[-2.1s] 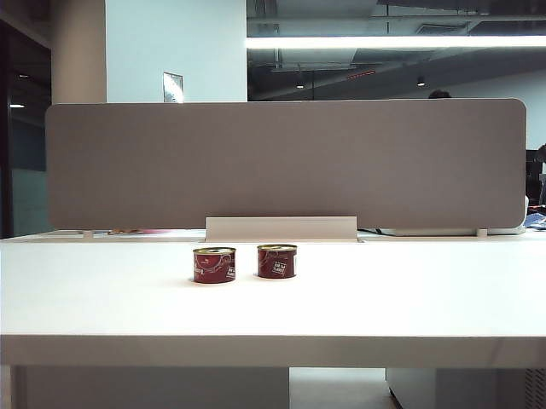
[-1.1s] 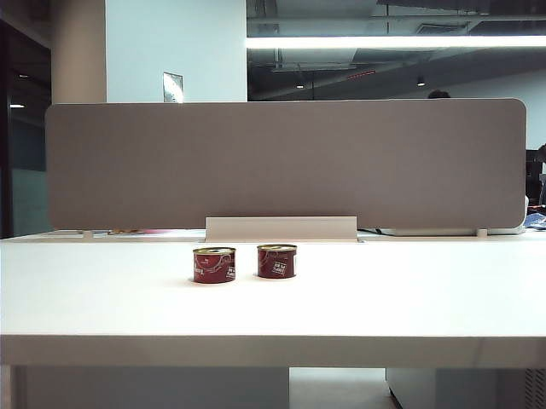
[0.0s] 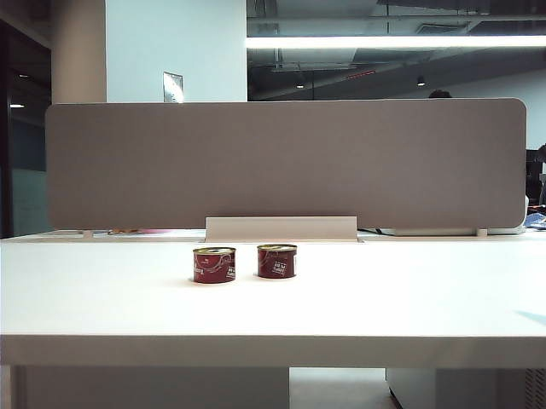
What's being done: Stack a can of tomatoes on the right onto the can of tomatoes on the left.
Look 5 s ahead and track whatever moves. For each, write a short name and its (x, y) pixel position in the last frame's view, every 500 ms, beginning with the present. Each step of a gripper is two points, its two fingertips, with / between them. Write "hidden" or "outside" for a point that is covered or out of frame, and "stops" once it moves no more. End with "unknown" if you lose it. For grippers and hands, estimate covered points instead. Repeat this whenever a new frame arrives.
dark red tomato can: (277, 261) (277, 261) (277, 261) (277, 261) (277, 261) (277, 261) (277, 261) (277, 256) (277, 238) (237, 220) (218, 212)
robot's right gripper: outside (422, 123)/(424, 123) (320, 165)/(350, 172) (279, 208)/(326, 214) (257, 234)/(305, 231) (257, 256)/(305, 248) (252, 261)/(299, 253) (262, 266)/(294, 260) (261, 252)/(292, 247) (221, 224)/(253, 220) (196, 214)/(229, 211)

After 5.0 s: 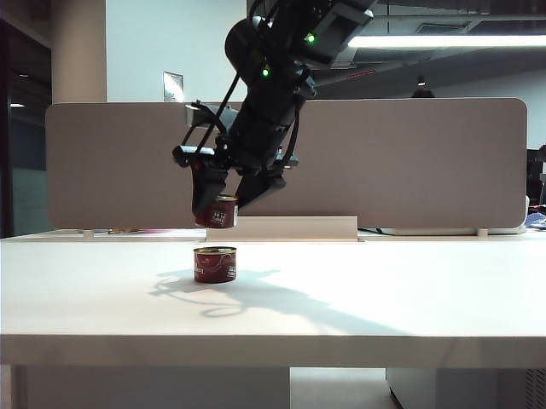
dark red tomato can: (217, 211) (216, 223) (215, 229) (214, 235) stops
robot's right gripper: (196, 215)/(229, 212) (196, 225)/(229, 222) (198, 238)/(230, 234) (190, 238)/(236, 233) (181, 193)/(231, 192) (244, 104)/(263, 104) (337, 97)/(337, 97) (412, 101)/(413, 102) (537, 125)/(539, 125) outside outside

